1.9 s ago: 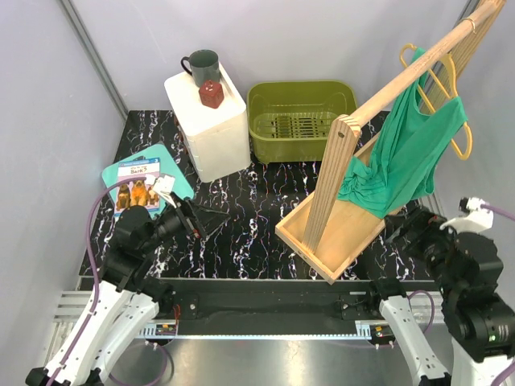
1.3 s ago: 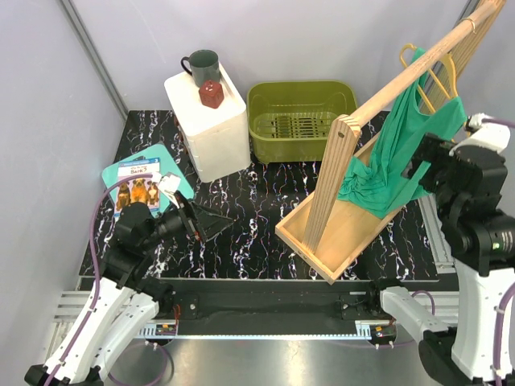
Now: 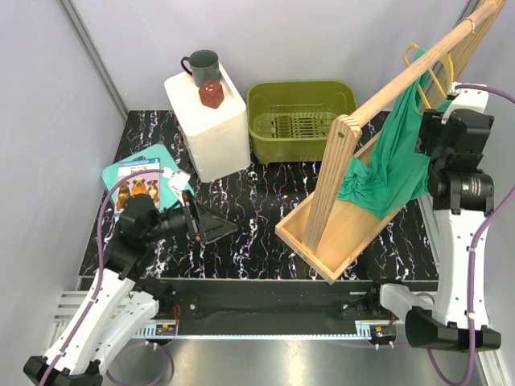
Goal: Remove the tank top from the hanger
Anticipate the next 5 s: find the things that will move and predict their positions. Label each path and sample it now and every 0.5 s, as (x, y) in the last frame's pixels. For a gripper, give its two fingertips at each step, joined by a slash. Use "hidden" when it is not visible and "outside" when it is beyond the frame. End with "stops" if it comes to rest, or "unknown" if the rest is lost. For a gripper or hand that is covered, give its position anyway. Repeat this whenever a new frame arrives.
green tank top: (398, 150) (396, 151) (395, 152) (393, 153) (386, 152) (378, 153) (355, 172) (337, 186) (332, 187) (323, 186) (315, 190)
yellow clothes hanger: (439, 92) (436, 94) (434, 95) (428, 97) (411, 100) (392, 109) (350, 159) (323, 176) (319, 177) (320, 176) (321, 170)
robot's left gripper: (227, 217)/(237, 225) (228, 218)/(238, 225) (228, 218)/(237, 225) (228, 218)/(237, 225) (227, 218)/(236, 227) (227, 217)/(236, 226) (250, 200)/(259, 207) (277, 157)/(295, 163) (275, 160)/(286, 163) (257, 140)/(258, 140) (255, 149)/(256, 149)
robot's right gripper: (434, 136)/(467, 141) (434, 136)/(448, 138) (441, 133)/(441, 133) (436, 126)/(436, 126) (424, 107)/(424, 107) (404, 132)/(404, 132) (373, 185)/(373, 185) (352, 203)/(352, 203) (350, 207)/(350, 207) (353, 212)/(353, 212) (357, 210)/(357, 210)

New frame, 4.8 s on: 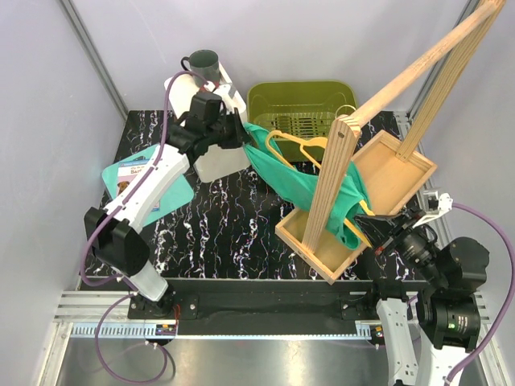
green tank top: (315, 185) (315, 199) (315, 203) (315, 203) (315, 203) (315, 203) (316, 196) (318, 194) (325, 193) (341, 189) (344, 193)
yellow clothes hanger: (322, 175) (320, 163) (315, 166) (309, 169) (307, 169) (309, 171) (305, 162) (313, 161) (309, 166) (283, 175) (275, 180)
robot's left gripper: (248, 139)/(249, 139) (260, 173)/(274, 174) (244, 147)/(264, 157) (273, 141)/(288, 166) (285, 134)/(297, 151) (289, 153)/(290, 156) (274, 144)/(277, 147) (286, 151)/(288, 154) (283, 151)/(286, 153) (254, 168)/(258, 170) (248, 169)/(252, 171)
robot's right gripper: (356, 214)/(356, 214) (357, 204)/(357, 204) (350, 203)/(350, 203) (344, 205)/(344, 205) (344, 207)/(344, 207) (343, 206)/(351, 199) (355, 203)/(379, 202) (345, 204)/(360, 198) (365, 196)/(365, 196) (411, 179)/(411, 179) (419, 188)/(419, 188)

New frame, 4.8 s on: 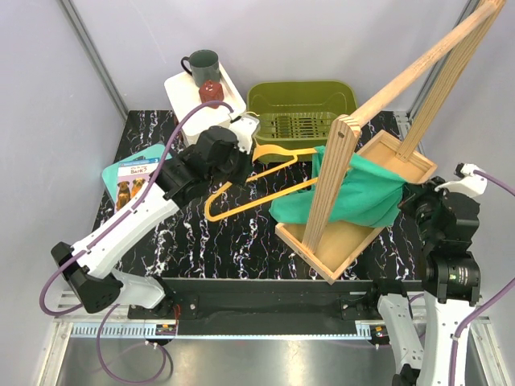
green tank top: (340, 191) (348, 194) (349, 196) (339, 205) (332, 210) stops
yellow clothes hanger: (277, 175) (273, 187) (266, 195) (258, 199) (292, 174) (310, 176) (286, 182) (267, 213) (259, 238) stops
robot's left gripper: (248, 167)/(251, 168) (246, 180)/(249, 181) (240, 187)/(243, 189) (227, 192)/(230, 195) (262, 164)/(265, 165) (283, 167)/(286, 169) (260, 160)/(262, 163) (270, 176)/(270, 177) (262, 174)/(276, 188) (255, 221)/(276, 228) (237, 218)/(253, 197)
robot's right gripper: (408, 185)/(408, 185) (423, 185)/(423, 185) (412, 175)/(412, 175) (407, 171)/(411, 172) (365, 180)/(389, 186) (360, 185)/(382, 187) (353, 195)/(368, 193) (343, 207)/(357, 202) (347, 201)/(362, 201) stops

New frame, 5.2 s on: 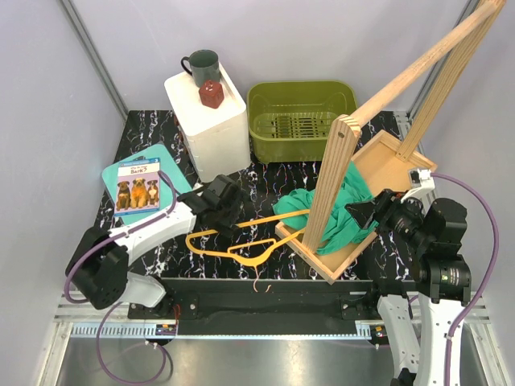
yellow clothes hanger: (258, 239) (258, 238) (250, 225) (247, 175) (266, 159) (284, 170) (290, 181) (290, 179) (310, 167) (368, 173) (445, 181)
robot's left gripper: (238, 226)/(249, 202) (246, 227)/(248, 221) (250, 205)/(250, 204) (254, 162)/(256, 161) (295, 176)/(296, 177) (299, 195)/(300, 197) (301, 201)/(302, 204) (302, 200)/(303, 203) (289, 187)/(300, 207) (255, 190)/(271, 206) (259, 200)/(273, 216)
robot's right gripper: (347, 205)/(363, 205) (348, 207)/(363, 208) (349, 207)/(365, 207) (350, 206)/(366, 207) (355, 188)/(370, 188) (349, 166)/(358, 163) (343, 169)/(349, 167) (345, 168)/(345, 168) (363, 165)/(363, 165) (417, 191)/(417, 191) (490, 229)/(490, 229)

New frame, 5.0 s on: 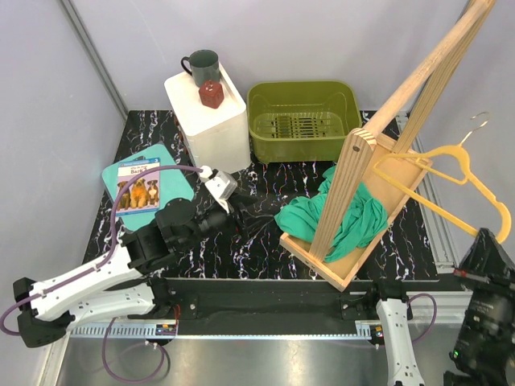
green tank top: (334, 217) (334, 217) (334, 217) (334, 217) (334, 217) (334, 217) (335, 217) (338, 216) (337, 216) (323, 213) (296, 174)
yellow clothes hanger: (447, 181) (456, 153) (445, 129) (433, 123) (417, 129) (404, 120) (405, 129) (397, 108) (416, 134) (401, 113) (413, 133)
robot's left gripper: (259, 200)/(273, 216) (254, 203)/(268, 218) (249, 204)/(262, 220) (252, 207)/(266, 224) (267, 213)/(280, 229) (293, 201)/(308, 214) (323, 211)/(337, 225) (328, 221)/(342, 232) (331, 225)/(331, 225) (321, 194)/(322, 194) (290, 128)/(290, 128)
robot's right gripper: (490, 230)/(490, 230) (508, 212)/(508, 212) (501, 166)/(501, 166) (480, 156)/(480, 156) (465, 170)/(465, 170) (457, 196)/(494, 211) (461, 224)/(496, 240) (455, 229)/(488, 244) (454, 239)/(485, 253) (457, 243)/(488, 257) (458, 243)/(489, 257)

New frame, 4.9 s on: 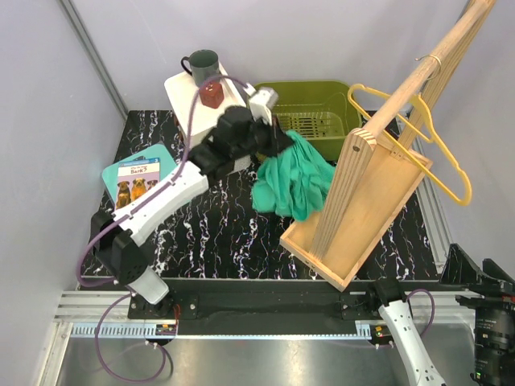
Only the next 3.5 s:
green tank top: (295, 179) (305, 135) (302, 96) (280, 82) (289, 113) (294, 127) stops
yellow clothes hanger: (414, 133) (409, 130) (405, 126) (404, 126) (410, 133) (406, 123) (405, 131) (406, 119)
robot's left gripper: (293, 141)/(293, 141) (300, 60)/(300, 60) (303, 27)/(303, 27) (275, 9)/(275, 9) (300, 87)/(300, 87) (292, 100)/(306, 105) (278, 84)/(298, 91) (252, 171)/(266, 175)
robot's right gripper: (458, 243)/(489, 257) (454, 235)/(487, 249) (420, 214)/(453, 225) (402, 206)/(432, 213) (398, 209)/(427, 215) (394, 210)/(422, 216) (371, 209)/(396, 216) (348, 219)/(368, 232)

